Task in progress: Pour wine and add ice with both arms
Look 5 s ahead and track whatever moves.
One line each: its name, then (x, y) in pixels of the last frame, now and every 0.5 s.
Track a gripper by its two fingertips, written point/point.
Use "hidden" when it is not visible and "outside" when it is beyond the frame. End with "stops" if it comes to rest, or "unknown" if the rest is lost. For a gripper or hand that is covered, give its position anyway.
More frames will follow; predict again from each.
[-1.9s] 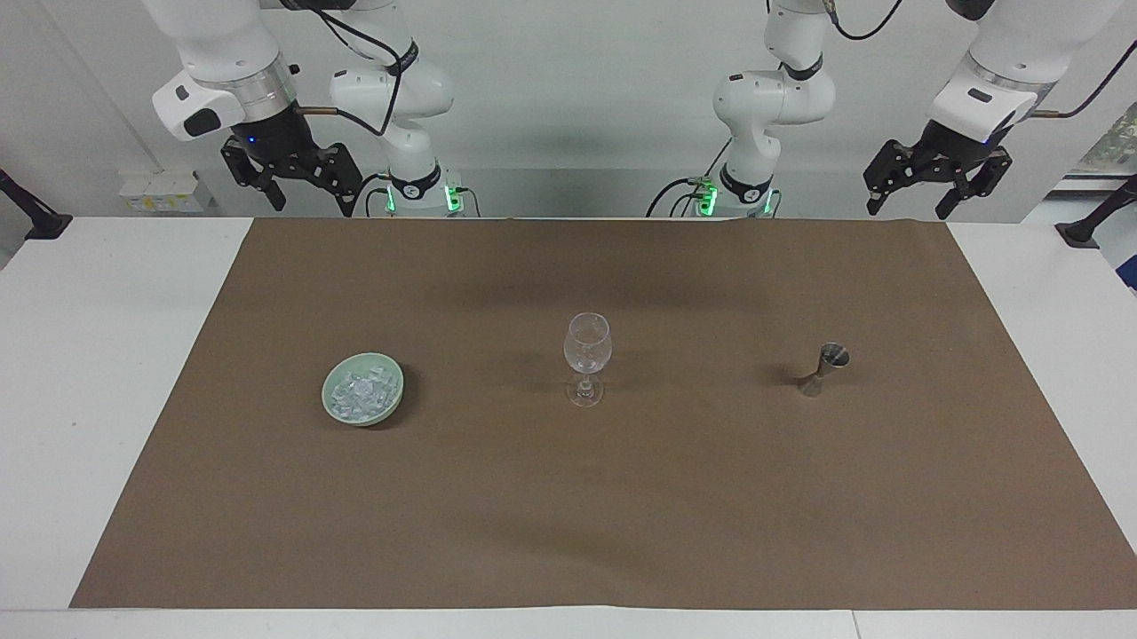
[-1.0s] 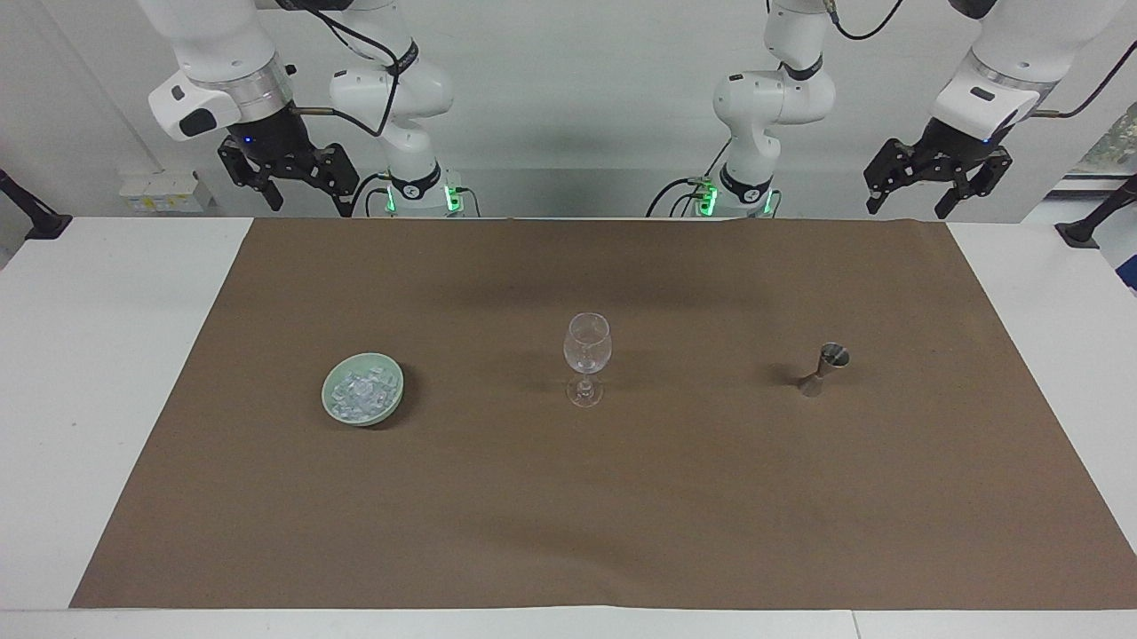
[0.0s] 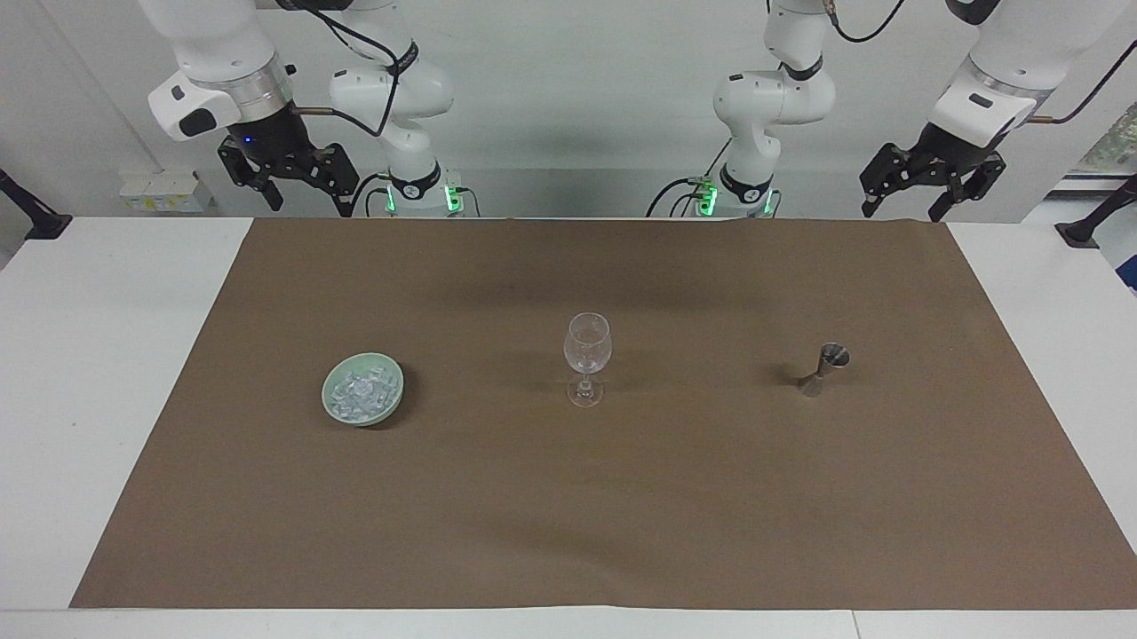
robot's left gripper: (867, 216)/(928, 219) (850, 253)/(904, 253) (859, 276)/(891, 259) (861, 289)/(868, 257) (872, 317)/(865, 278) (885, 331)/(873, 290) (885, 344)/(870, 301) (891, 348)/(873, 305) (899, 347)/(878, 304) (891, 364)/(865, 321) (892, 368)/(864, 325)

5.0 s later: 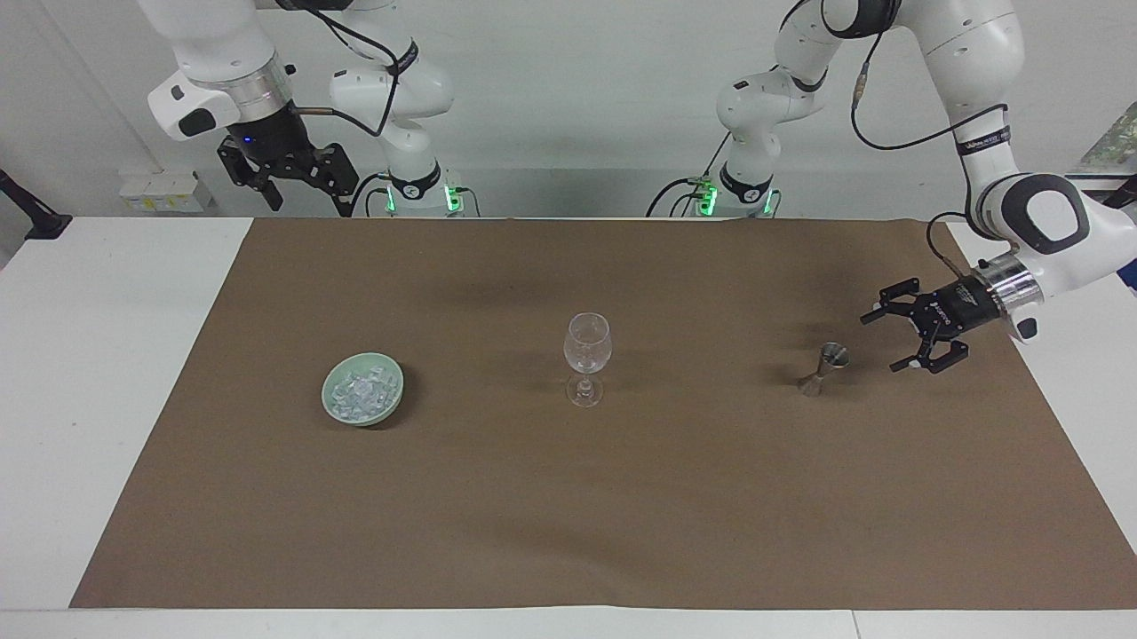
robot's left gripper: (892, 368)/(864, 324) (896, 366)/(868, 322) (869, 378)/(845, 335) (853, 379)/(830, 337) (845, 384)/(822, 343) (839, 391)/(815, 350) (834, 393)/(811, 352) (824, 388)/(809, 360) stops

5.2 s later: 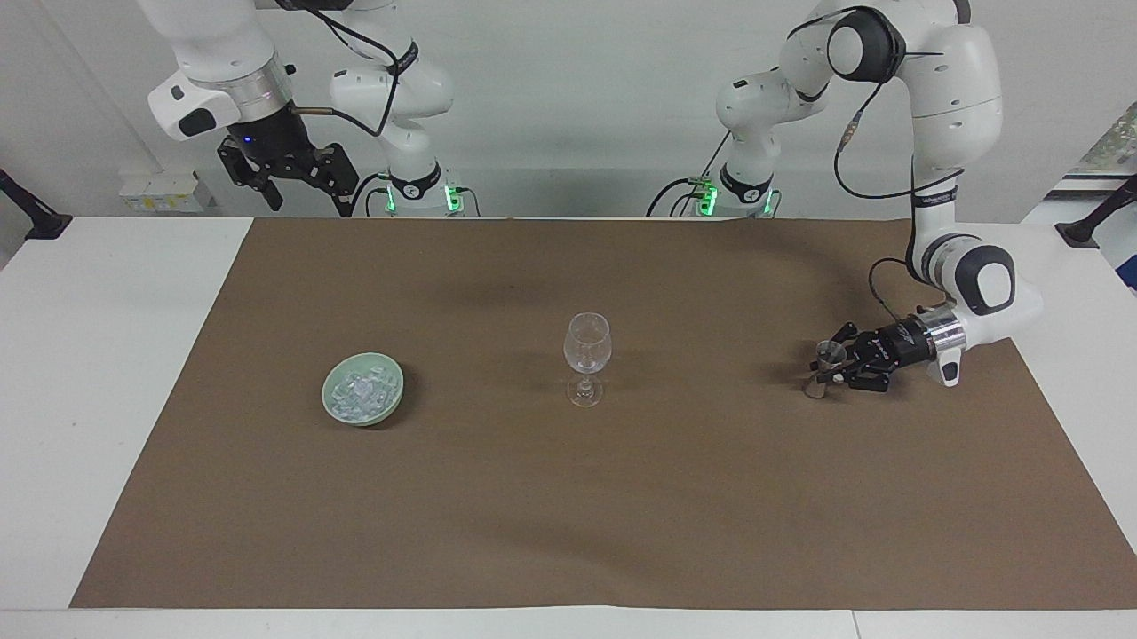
metal jigger: (823, 369) (823, 368) (823, 365) (819, 355) (804, 338) (774, 328) (727, 317) (690, 312) (654, 309) (641, 309) (641, 312)
robot's left gripper: (819, 381)/(813, 370) (819, 381)/(813, 370) (816, 375)/(810, 365) (824, 368)/(818, 356) (805, 353)/(799, 341) (769, 345)/(764, 333) (728, 332)/(724, 320) (683, 330)/(678, 319) (648, 327)/(643, 316) (639, 328)/(634, 316) (637, 328)/(632, 317)

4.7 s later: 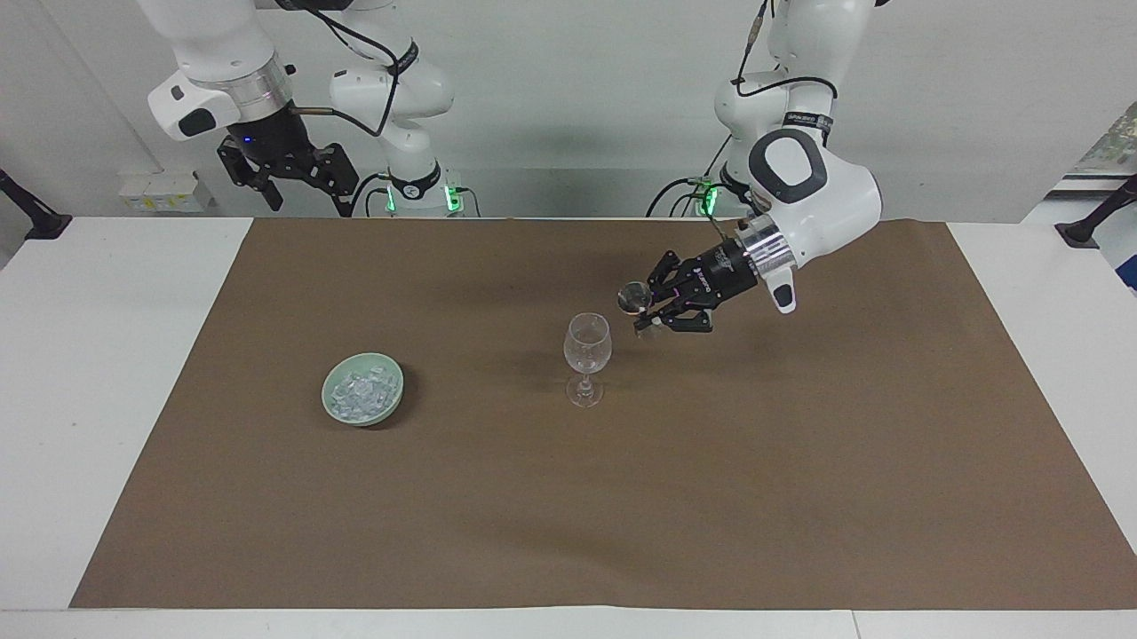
metal jigger: (640, 309) (641, 313) (632, 314) (625, 314) (620, 316) (617, 316) (618, 314) (617, 312) (621, 314) stops

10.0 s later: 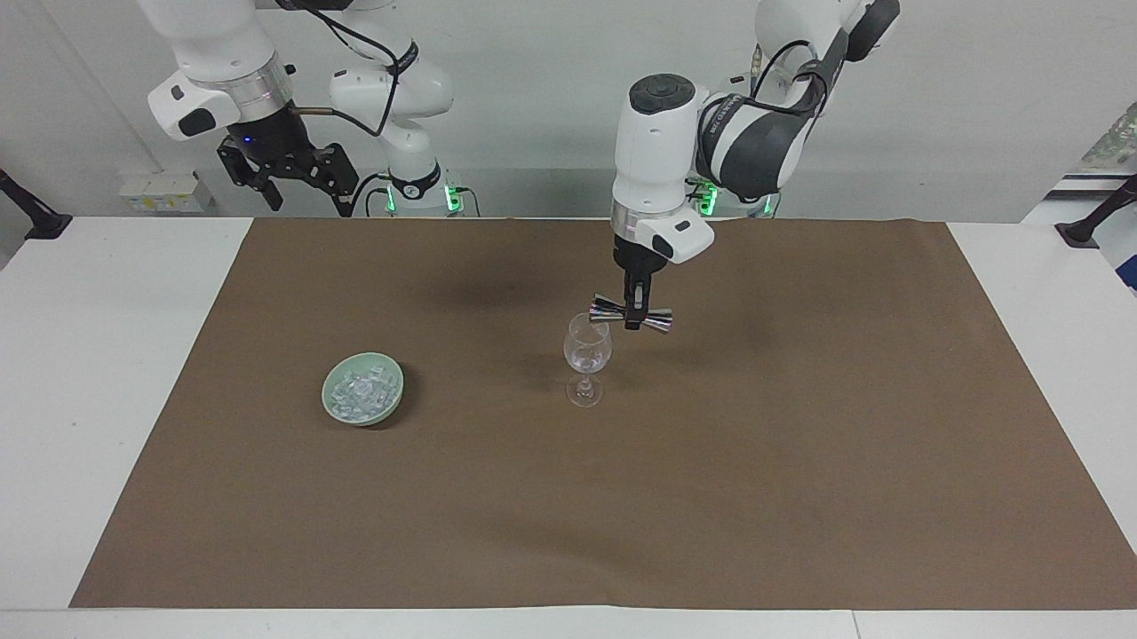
metal jigger: (631, 316) (631, 316) (629, 315) (644, 312) (694, 311) (740, 308) (773, 308) (803, 313) (810, 325) (810, 337) (810, 342)
robot's left gripper: (634, 328)/(634, 318) (634, 328)/(634, 319) (633, 329)/(633, 319) (637, 328)/(636, 317) (680, 326)/(680, 315) (737, 324)/(735, 312) (783, 325)/(780, 315) (797, 324)/(794, 314) (802, 339)/(799, 328) (800, 352)/(797, 342) (801, 358)/(797, 347)
robot's right gripper: (281, 205)/(344, 211) (281, 205)/(344, 211) (281, 205)/(344, 211) (281, 205)/(344, 211) (279, 207)/(342, 213) (273, 216)/(336, 222) (274, 252)/(336, 257) (298, 304)/(355, 309) (316, 342)/(371, 345) (324, 359)/(376, 362) (330, 374)/(378, 377)

